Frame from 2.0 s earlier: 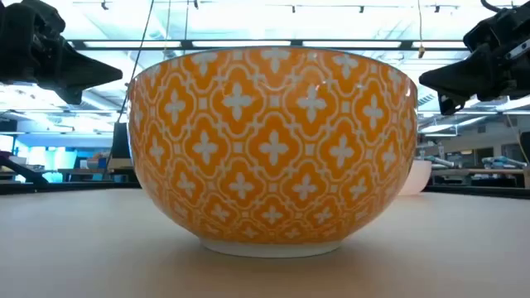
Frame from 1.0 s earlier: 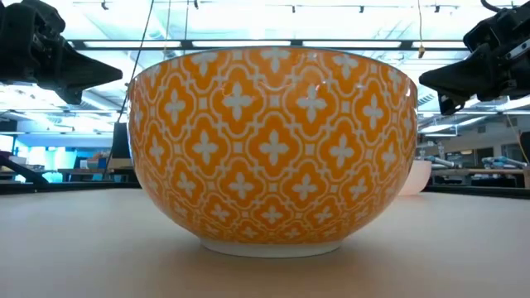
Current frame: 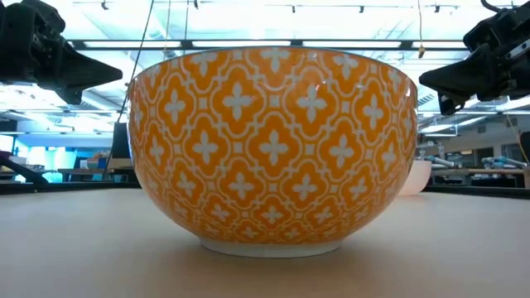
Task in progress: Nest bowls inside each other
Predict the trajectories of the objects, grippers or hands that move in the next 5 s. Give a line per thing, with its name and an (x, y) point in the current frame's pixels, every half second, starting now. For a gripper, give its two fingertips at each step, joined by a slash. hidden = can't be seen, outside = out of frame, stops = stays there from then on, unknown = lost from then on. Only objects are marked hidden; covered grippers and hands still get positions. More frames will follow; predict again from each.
robot's left gripper: (120, 73)/(120, 72) (120, 74)/(120, 74) (124, 59)/(124, 57) (130, 75)/(131, 73) (154, 88)/(154, 85) (162, 75)/(164, 71) (164, 89)/(170, 75) (187, 102)/(195, 90) (205, 104)/(216, 95) (180, 118)/(192, 111) (167, 118)/(178, 112)
robot's right gripper: (421, 80)/(419, 82) (421, 80)/(419, 82) (421, 80)/(419, 82) (412, 42)/(411, 45) (405, 92)/(405, 96) (363, 52)/(363, 54) (311, 71)/(318, 82) (324, 110)/(336, 115) (347, 130)/(358, 132) (408, 157)/(420, 154) (421, 176)/(429, 174)

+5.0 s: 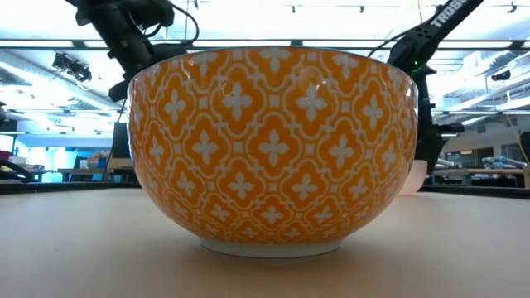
robot's left gripper: (167, 118)/(178, 112) (144, 135)/(159, 134) (142, 163)/(157, 164) (162, 182)/(165, 181) (206, 118)/(206, 118) (219, 101)/(219, 101) (232, 88)/(232, 88) (226, 94)/(227, 94) (237, 85)/(238, 85) (237, 94)/(245, 87) (237, 94)/(246, 85)
robot's right gripper: (421, 176)/(429, 174) (338, 125)/(347, 129) (322, 115)/(331, 120) (319, 113)/(327, 119) (293, 84)/(299, 92) (281, 73)/(289, 76) (273, 86)/(283, 91) (278, 76)/(285, 79) (285, 93)/(291, 96) (357, 120)/(357, 120) (406, 154)/(407, 154)

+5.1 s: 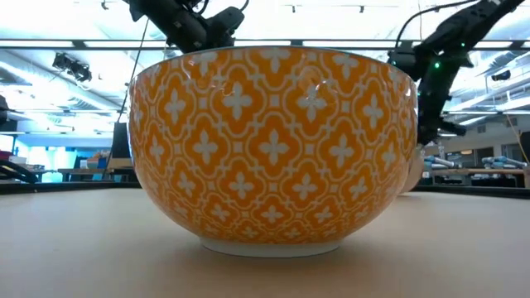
orange patterned bowl: (272, 151) (272, 151) (272, 151) (272, 151) (272, 151) (272, 151) (272, 151) (272, 151) (272, 151) (272, 151) (277, 137)
robot's left gripper: (238, 93)/(246, 84) (203, 87)/(212, 76) outside (140, 102)/(147, 91) (169, 108)/(178, 99) (170, 109)/(179, 101) (179, 115)/(188, 109) (182, 118)/(190, 110) (202, 97)/(202, 84) (227, 102)/(225, 77) (219, 164)/(222, 145)
robot's right gripper: (405, 158)/(407, 159) (386, 134)/(404, 141) (357, 83)/(368, 97) (319, 97)/(324, 116) (284, 161)/(296, 171) (301, 153)/(301, 153) (371, 133)/(372, 133) (386, 161)/(389, 161) (376, 121)/(395, 127) (375, 80)/(390, 95) (403, 63)/(413, 83)

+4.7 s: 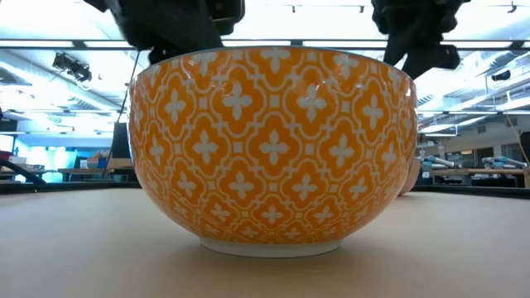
orange patterned bowl: (272, 151) (280, 128) (287, 105) (293, 89) (291, 99) (290, 108) (333, 124) (359, 134) hidden (379, 168) (379, 168)
robot's left gripper: (229, 97)/(226, 67) (216, 180)/(220, 165) (271, 137)/(272, 136) (293, 84)/(293, 84) (277, 101)/(277, 101) (288, 90)/(288, 90) (267, 58)/(272, 50) (227, 56)/(231, 49) (195, 53)/(198, 44) (12, 92)/outside outside
robot's right gripper: (386, 71)/(399, 88) (411, 55)/(420, 77) (336, 28)/(343, 60) (327, 98)/(339, 114) (324, 72)/(337, 86) (319, 107)/(328, 117) (347, 115)/(349, 115) (389, 148)/(390, 148) (384, 160)/(403, 164) (372, 96)/(391, 110) (365, 94)/(383, 110)

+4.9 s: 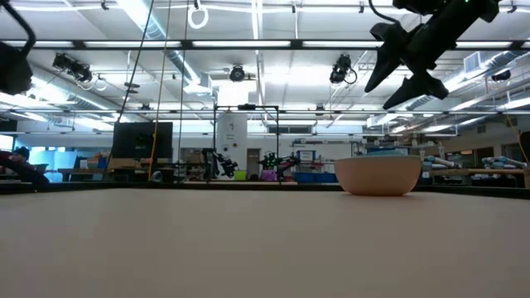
small magenta bowl: hidden (115, 147) (160, 142) (234, 134) (308, 126) (346, 132) (361, 146) (375, 159) stops
robot's left gripper: outside outside (190, 123)/(191, 123) (253, 102)/(254, 102) (259, 99)/(266, 92) (235, 119)/(244, 111) (235, 118)/(243, 112) (233, 120)/(242, 113) (231, 68)/(238, 57) outside outside
robot's right gripper: (367, 91)/(384, 108) (346, 79)/(363, 100) (298, 59)/(309, 86) (283, 98)/(301, 112) (322, 114)/(325, 115) (372, 144)/(374, 144) (376, 160)/(387, 161) (382, 146)/(399, 147) (371, 133)/(386, 138) outside/(343, 12) outside

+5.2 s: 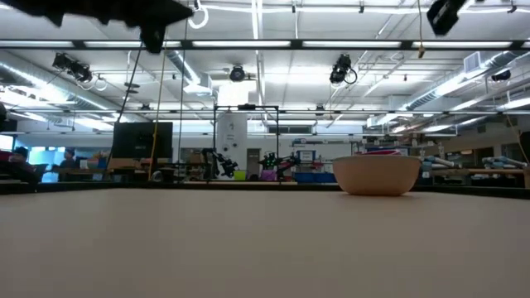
robot's left gripper: (194, 9)/(193, 8) (155, 32)/(155, 32) (141, 53)/(141, 53) (131, 63)/(131, 63) (132, 63)/(132, 63) (132, 76)/(132, 75) stops
robot's right gripper: outside (418, 27)/(418, 27) (423, 52)/(423, 52) (428, 44)/(428, 44) (433, 42)/(433, 42) (432, 65)/(432, 65) (429, 64)/(426, 67) stops

